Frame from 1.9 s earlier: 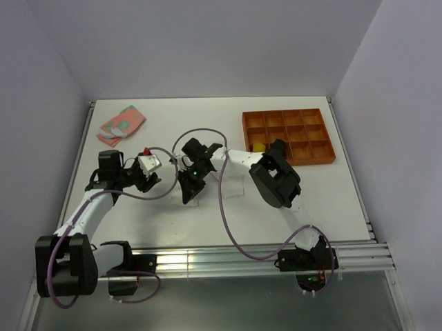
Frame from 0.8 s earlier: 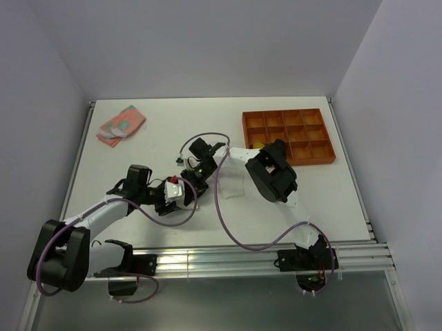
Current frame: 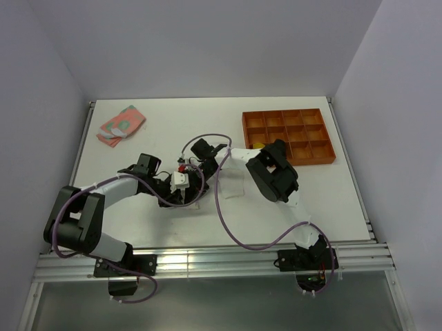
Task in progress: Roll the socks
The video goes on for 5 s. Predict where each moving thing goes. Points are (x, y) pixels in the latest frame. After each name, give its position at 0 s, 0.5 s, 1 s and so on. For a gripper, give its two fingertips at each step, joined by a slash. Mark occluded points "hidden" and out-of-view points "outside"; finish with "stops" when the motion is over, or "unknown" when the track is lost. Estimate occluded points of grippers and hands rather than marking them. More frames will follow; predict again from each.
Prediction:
robot's left gripper: (182, 199)/(182, 204) (184, 202)/(184, 202) (183, 203)/(183, 203) (181, 207)/(181, 207) (178, 211)/(178, 211) (177, 212)/(177, 212) (179, 205)/(179, 206) (169, 172)/(171, 174) (156, 170)/(160, 177) (175, 182)/(178, 195) (180, 189)/(182, 203)
robot's right gripper: (186, 205)/(187, 205) (188, 205)/(194, 203) (205, 202)/(213, 200) (182, 211)/(190, 203) (184, 217)/(191, 208) (182, 219)/(187, 211) (188, 215)/(189, 213) (191, 215)/(192, 213) (193, 206)/(194, 205) stops

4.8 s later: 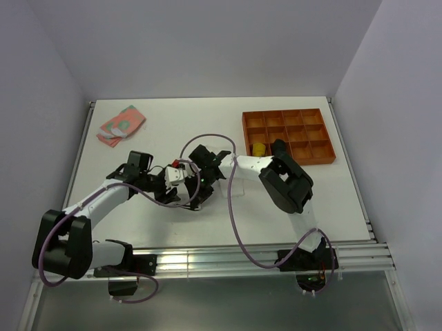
robot's left gripper: (178, 185)/(180, 198) (182, 194)/(183, 207) (184, 200)/(185, 208) (185, 203)/(185, 206) (186, 203)/(186, 206) (187, 203)/(187, 206) (187, 206)/(187, 208) (186, 208)/(186, 210) stops
robot's right gripper: (193, 209)/(194, 208) (193, 209)/(194, 208) (192, 209)/(193, 209) (192, 209)/(195, 208) (205, 209)/(214, 206) (197, 215)/(207, 209) (196, 214)/(204, 204) (190, 217)/(197, 205) (186, 213)/(192, 202) (187, 214)/(193, 203) (188, 212)/(191, 208)

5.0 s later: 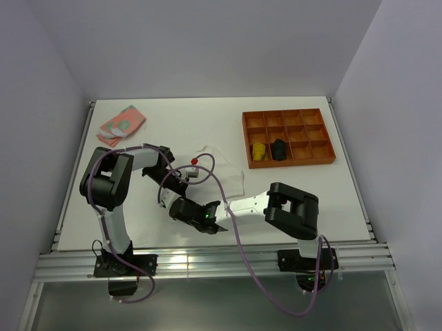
robot's left gripper: (186, 209)/(186, 211) (186, 208)/(185, 209) (179, 194)/(179, 196) (171, 186)/(172, 188) (155, 175)/(156, 177) (145, 171)/(147, 172) (143, 163)/(144, 165) (142, 154)/(143, 156) stops
robot's right gripper: (189, 212)/(191, 208) (188, 211)/(191, 207) (189, 207)/(192, 204) (194, 207)/(196, 203) (200, 206)/(203, 203) (209, 190)/(212, 188) (259, 143)/(263, 143) (297, 140)/(302, 140) (305, 149)/(308, 149) (304, 153)/(307, 153) (301, 155)/(305, 155)

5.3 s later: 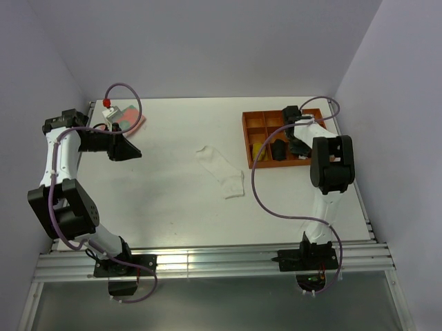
robot's left gripper: (140, 152)/(141, 154) (139, 151)/(141, 153) (138, 146)/(140, 148) (141, 145)/(143, 148) (146, 145)/(147, 147) (151, 147)/(153, 150) (156, 151)/(158, 154) (178, 166)/(181, 172) (217, 178)/(220, 187) (231, 187)/(236, 196) (237, 190)/(241, 198)
robot's right gripper: (302, 156)/(306, 157) (302, 157)/(305, 157) (301, 157)/(304, 157) (300, 157)/(304, 158) (298, 156)/(306, 158) (293, 154)/(303, 157) (295, 149)/(305, 153) (299, 132)/(310, 136) (293, 143)/(304, 149) (285, 156)/(297, 160) (283, 161)/(295, 165)

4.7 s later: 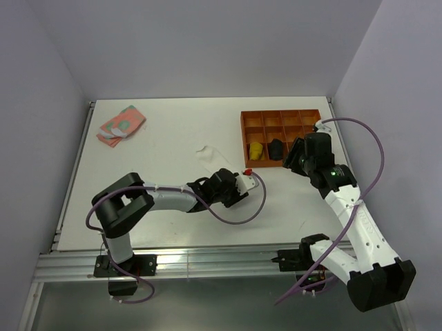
plain white sock: (223, 172) (223, 172) (222, 173) (209, 184) (200, 189) (200, 190) (200, 190) (200, 190) (200, 190) (198, 186) (191, 184)
robot's left gripper: (235, 188)/(240, 196) (237, 190)/(241, 197) (230, 196)/(230, 197) (204, 207)/(204, 208) (196, 215)/(197, 216) (199, 216)/(199, 216) (198, 216)/(199, 216) (198, 216)/(198, 217) (199, 216)/(199, 216) (201, 198)/(202, 200) (187, 188)/(190, 191)
robot's right gripper: (284, 159)/(296, 164) (281, 163)/(293, 167) (274, 166)/(285, 169) (243, 175)/(254, 175) (208, 206)/(218, 200) (196, 224)/(204, 217) (197, 221)/(205, 213) (196, 217)/(201, 213) (199, 215)/(199, 215) (197, 210)/(197, 210) (191, 204)/(191, 204)

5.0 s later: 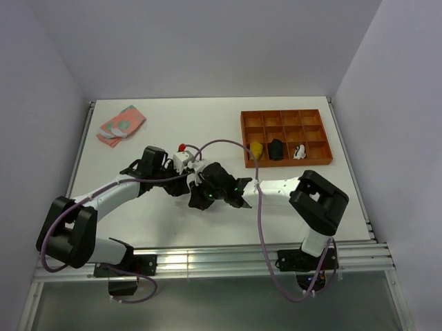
plain white sock: (191, 184) (191, 186) (197, 183) (206, 176) (207, 175) (207, 180) (201, 189) (196, 196) (197, 197) stops
robot's left gripper: (187, 187)/(190, 190) (179, 190)/(183, 194) (178, 191)/(183, 198) (182, 180)/(186, 190) (194, 186)/(196, 197) (193, 195)/(194, 206) (182, 204)/(183, 215) (190, 216)/(188, 227) (191, 222)/(190, 231) (191, 217)/(190, 227) (190, 218)/(189, 228)
robot's right gripper: (191, 204)/(191, 204) (189, 210)/(189, 210) (192, 209)/(192, 209) (209, 193)/(209, 193) (209, 193)/(209, 193) (208, 200)/(208, 200) (198, 216)/(198, 216) (199, 217)/(199, 217) (199, 217)/(199, 217) (200, 220)/(200, 220) (200, 222)/(200, 222)

